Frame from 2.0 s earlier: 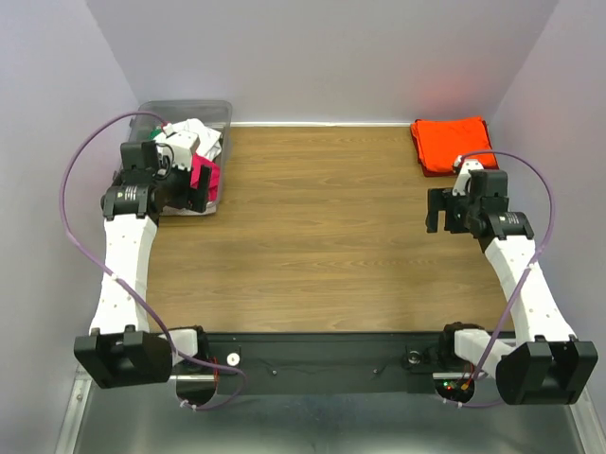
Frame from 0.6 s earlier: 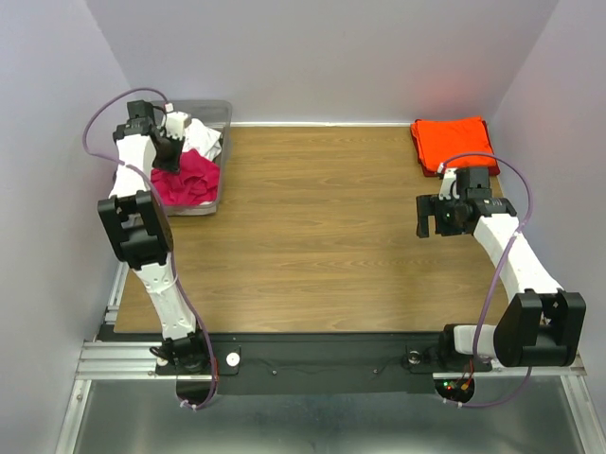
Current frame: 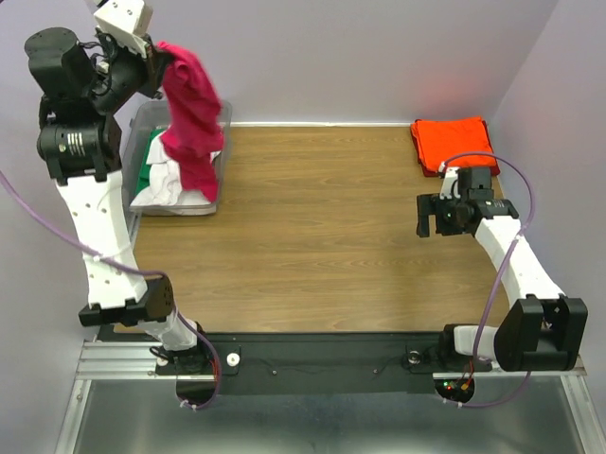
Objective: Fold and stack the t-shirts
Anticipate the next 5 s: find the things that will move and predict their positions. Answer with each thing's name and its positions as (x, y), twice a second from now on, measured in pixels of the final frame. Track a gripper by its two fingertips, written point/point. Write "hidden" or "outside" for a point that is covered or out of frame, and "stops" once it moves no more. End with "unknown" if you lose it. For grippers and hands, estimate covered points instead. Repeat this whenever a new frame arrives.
pink t-shirt: (194, 121) (293, 151) (315, 262) (315, 262) (326, 258) (325, 255) stops
robot's left gripper: (171, 50)/(171, 50) (243, 34)/(243, 34) (187, 173)/(208, 178) (261, 246)/(269, 268) (274, 274)/(274, 274) (239, 272)/(239, 274) (256, 235)/(259, 248) (290, 249)/(292, 262) (294, 248)/(296, 261) (317, 255)/(318, 269) (313, 254)/(313, 257)
robot's right gripper: (419, 231)/(449, 229) (420, 229)/(451, 227) (411, 236)/(437, 232) (374, 275)/(390, 266) (388, 270)/(388, 270) (417, 224)/(417, 224) (419, 234)/(429, 230) (421, 257)/(428, 254) (423, 264)/(426, 261) stops

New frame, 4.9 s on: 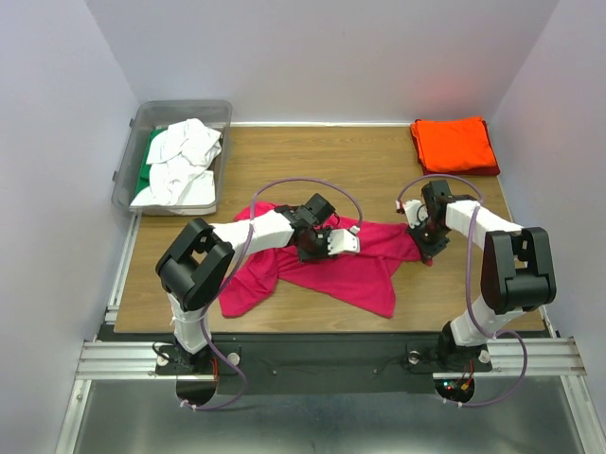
pink t-shirt: (320, 255) (320, 257) (320, 257) (321, 257) (323, 256) (323, 256) (323, 253) (322, 247) (329, 226) (347, 181) (352, 153)
robot's left gripper: (315, 253)/(315, 260) (308, 237)/(308, 237) (309, 239)/(309, 246) (308, 224)/(308, 229) (309, 224)/(309, 234) (311, 234)/(311, 244) (313, 231)/(313, 239) (311, 222)/(311, 222) (290, 140)/(290, 140) (265, 84)/(265, 84) (237, 78)/(237, 78)
robot's right gripper: (423, 261)/(423, 261) (422, 255)/(422, 255) (422, 254)/(422, 254) (423, 254)/(423, 254) (423, 250)/(423, 250) (423, 250)/(423, 250) (424, 250)/(424, 250) (425, 250)/(425, 250) (446, 189)/(446, 189) (478, 133)/(478, 133) (517, 105)/(517, 105)

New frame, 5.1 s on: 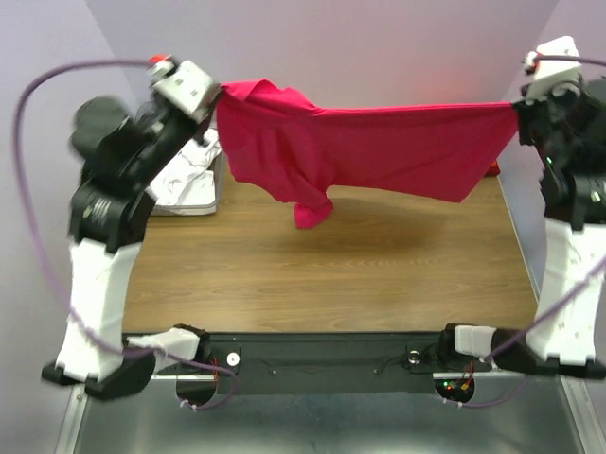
pink t-shirt: (352, 149) (350, 197) (364, 281) (356, 269) (356, 248) (356, 248) (355, 250) (348, 260) (347, 261) (347, 261) (347, 268)
robot's left gripper: (221, 84)/(221, 84) (135, 118)/(135, 118) (246, 167)/(246, 167) (274, 171)/(274, 171) (277, 141)/(283, 146) (259, 196)/(265, 203) (266, 261)/(269, 268) (241, 268)/(244, 277) (255, 204)/(260, 213) (259, 225)/(264, 231) (255, 258)/(258, 265)
robot's right gripper: (537, 102)/(537, 102) outside (483, 170)/(483, 170) (443, 192)/(443, 192) (438, 168)/(456, 162) (445, 214)/(458, 208) (447, 271)/(456, 264) (451, 294)/(459, 287) (440, 225)/(450, 220) (433, 236)/(440, 233) (447, 267)/(453, 263)

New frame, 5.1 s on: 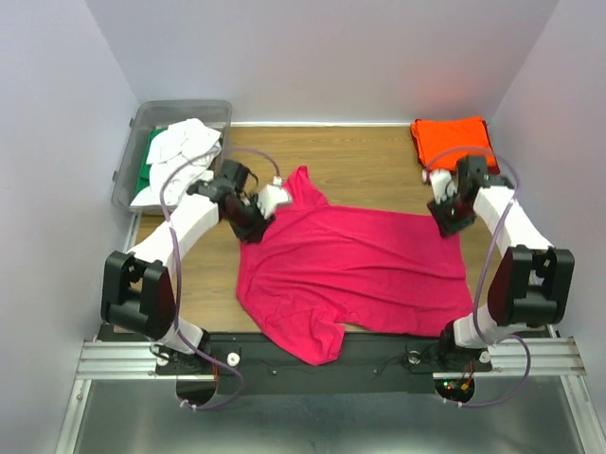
robot's left gripper: (256, 235)/(261, 242) (267, 174)/(275, 180) (275, 179)/(283, 183) (282, 187)/(284, 188) (277, 193)/(277, 193) (266, 197)/(271, 200) (283, 150)/(291, 155) (289, 169)/(297, 174) (288, 173)/(296, 178) stops
robot's right gripper: (442, 238)/(450, 233) (359, 177)/(368, 173) (319, 181)/(328, 180) (316, 197)/(322, 196) (321, 194)/(328, 194) (326, 206)/(332, 205) (344, 185)/(354, 182) (426, 201)/(439, 198) (446, 210)/(458, 206) (446, 221)/(453, 218) (448, 219)/(456, 217)

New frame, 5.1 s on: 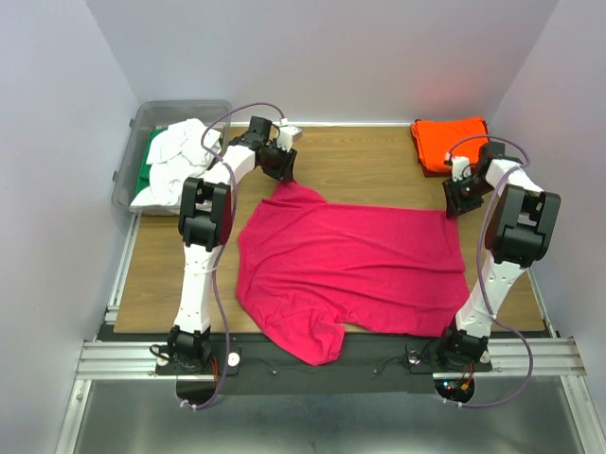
pink t-shirt: (347, 270) (348, 267) (350, 260) (353, 250) (356, 244) (356, 255) (356, 257) (356, 257) (356, 257) (358, 250) (361, 241)
robot's left gripper: (285, 176)/(292, 180) (287, 175)/(287, 175) (278, 139)/(278, 139) (276, 143)/(276, 143) (281, 155)/(281, 155) (271, 200)/(271, 200) (277, 243)/(278, 244) (258, 174)/(266, 180) (258, 188)/(264, 191) (258, 199)/(259, 200) (259, 192)/(259, 192)
robot's right gripper: (448, 217)/(456, 215) (452, 213)/(452, 213) (458, 175)/(458, 175) (457, 176)/(457, 176) (461, 180)/(461, 180) (467, 200)/(467, 200) (462, 225)/(463, 225) (466, 194)/(474, 192) (445, 205)/(449, 204) (449, 205)/(451, 205) (428, 187)/(435, 185)

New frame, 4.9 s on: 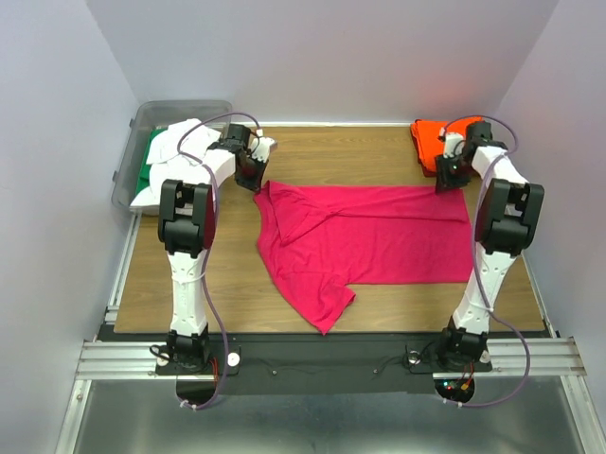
pink t-shirt: (361, 241) (361, 241) (359, 241) (358, 241) (358, 241) (357, 241) (355, 240) (353, 239) (350, 238) stops
robot's left gripper: (259, 191)/(259, 191) (260, 191)/(260, 191) (253, 191)/(253, 191) (253, 193)/(253, 193) (253, 192)/(253, 192) (252, 192)/(252, 192) (251, 190)/(251, 190) (251, 189)/(251, 189) (245, 175)/(248, 176) (253, 169)/(259, 172) (299, 206)/(305, 210)
robot's right gripper: (437, 191)/(444, 190) (318, 196)/(323, 191) (287, 238)/(291, 231) (279, 251)/(284, 243) (275, 246)/(280, 239) (279, 243)/(279, 243) (282, 244)/(282, 244) (287, 255)/(287, 255) (298, 218)/(303, 213) (355, 202)/(360, 200) (390, 203)/(395, 202)

